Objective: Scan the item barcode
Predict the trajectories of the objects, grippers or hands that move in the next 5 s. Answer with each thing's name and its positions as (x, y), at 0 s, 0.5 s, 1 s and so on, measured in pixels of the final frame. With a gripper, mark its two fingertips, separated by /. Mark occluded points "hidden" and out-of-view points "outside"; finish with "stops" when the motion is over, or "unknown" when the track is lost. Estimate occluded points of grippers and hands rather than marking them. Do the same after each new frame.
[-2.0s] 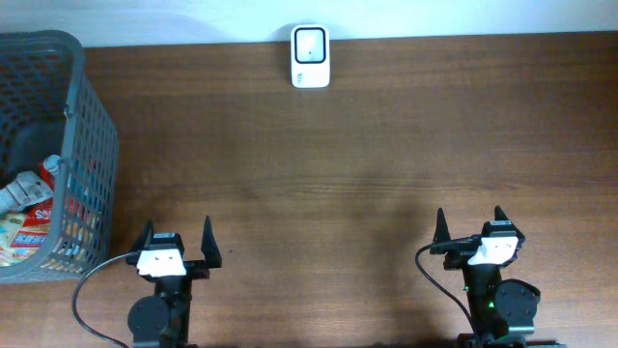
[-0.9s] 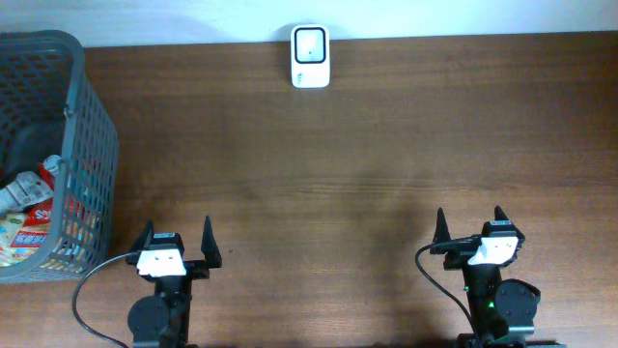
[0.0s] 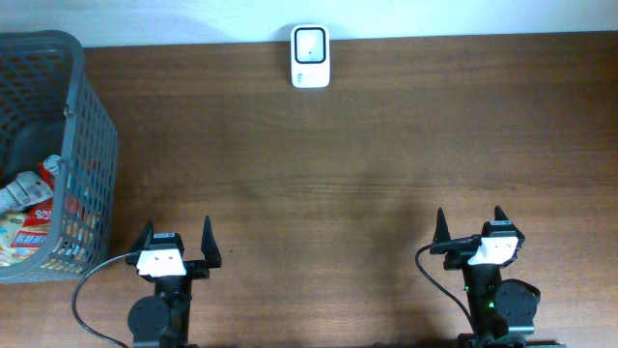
teal mouthwash bottle: (64, 176) (64, 176) hidden (64, 176) (64, 176) (64, 176) (64, 176) (64, 176) (64, 176) (64, 176) (44, 160)
robot's left gripper: (152, 222)/(205, 218) (162, 211)/(228, 234) (160, 93)/(225, 128) outside outside/(23, 127) (28, 176)/(71, 152) (38, 180)/(78, 160) (59, 181)/(83, 170) (61, 178)/(81, 170) (62, 184)/(80, 176) (47, 165)/(62, 159)

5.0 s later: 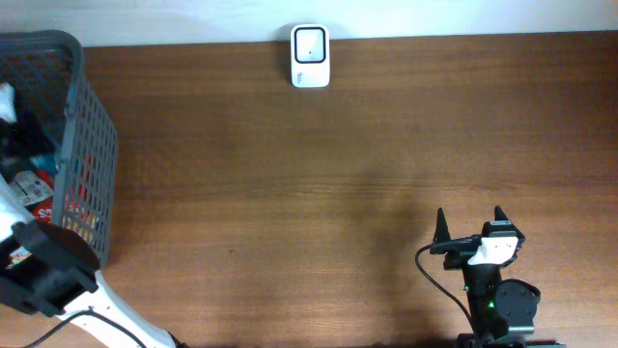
teal mouthwash bottle: (44, 160) (10, 12) (214, 15) (325, 101) (363, 138) (373, 133) stops
robot's left gripper: (47, 165)/(62, 159) outside (172, 3)/(187, 9) (315, 108)/(328, 115) (359, 119)/(371, 128) (360, 121)/(382, 137) (349, 90)/(388, 115) outside/(29, 43) outside/(40, 147) (44, 205)/(86, 190) (61, 196)/(84, 188)

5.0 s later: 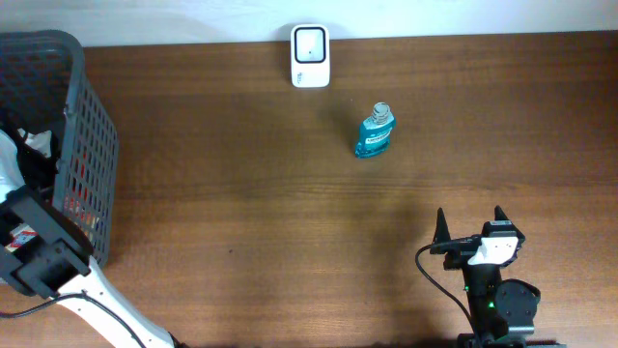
red candy packet: (50, 195) (54, 186) (54, 186) (54, 185) (54, 184) (8, 87) (162, 46) (231, 86) (301, 125) (328, 141) (327, 140)
robot's left gripper: (61, 196)/(84, 188) (17, 133)/(17, 133) outside/(30, 116) (60, 193)/(86, 180) (69, 187)/(69, 187) outside (162, 40)/(162, 40) (288, 117)/(288, 117) (329, 143)/(338, 143) (204, 58)/(254, 56) outside

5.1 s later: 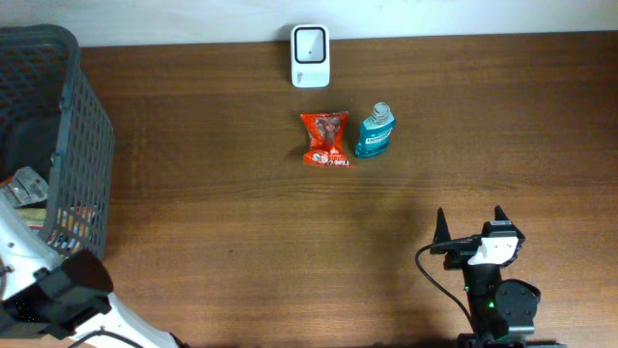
small silver pouch: (21, 189) (21, 189) (21, 189) (21, 189) (24, 183) hidden (27, 164) (25, 175) (24, 187) (49, 177) (121, 135)
robot's left gripper: outside (5, 209)/(17, 170) (23, 204)/(29, 180) (26, 188)/(26, 188) (10, 206)/(29, 165) (8, 191)/(16, 168) (17, 187)/(20, 183) outside/(35, 148) (36, 185)/(53, 181) (44, 186)/(44, 185) outside

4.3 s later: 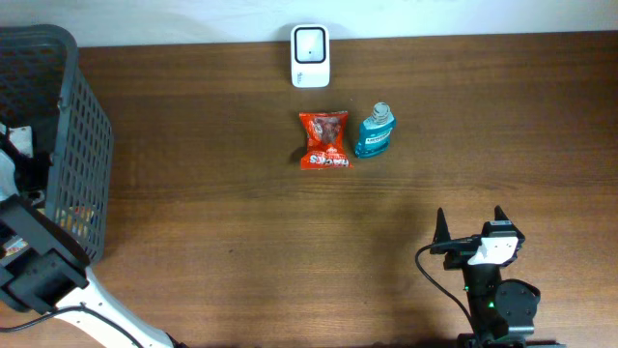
small silver pouch: (25, 191) (97, 149) (169, 107) (232, 97) (282, 137) (292, 145) stops
yellow snack bag: (29, 233) (29, 233) (29, 233) (29, 233) (29, 233) (29, 233) (29, 233) (29, 233) (29, 233) (29, 211) (31, 100)
robot's left gripper: (43, 186)/(45, 185) (21, 141)/(22, 141) (71, 19)/(71, 19) (261, 99)/(262, 99) (293, 142)/(294, 142) (286, 130)/(310, 124) (73, 58)/(121, 33) outside/(11, 136) (21, 253)/(46, 211) (38, 250)/(45, 235) outside

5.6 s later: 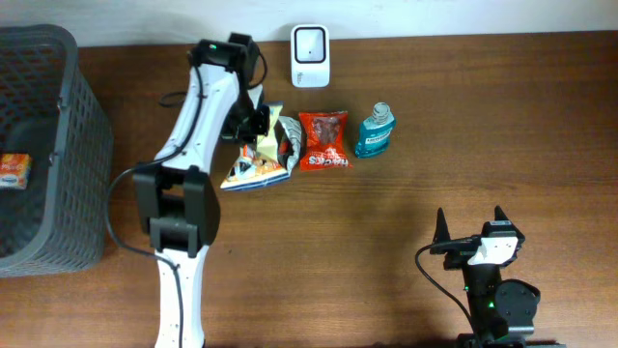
yellow snack bag: (255, 150) (243, 163) stops
small orange pack: (14, 171) (14, 171) hidden hidden hidden hidden hidden hidden (79, 94) (152, 118) (224, 142)
robot's left gripper: (253, 146)/(254, 146) (212, 150)/(256, 153) (56, 19)/(119, 1) outside outside/(40, 146) (3, 157)/(36, 156) (20, 170)/(34, 170) (28, 176)/(28, 176) (17, 49)/(17, 49) (177, 62)/(177, 62) (252, 133)/(277, 133)

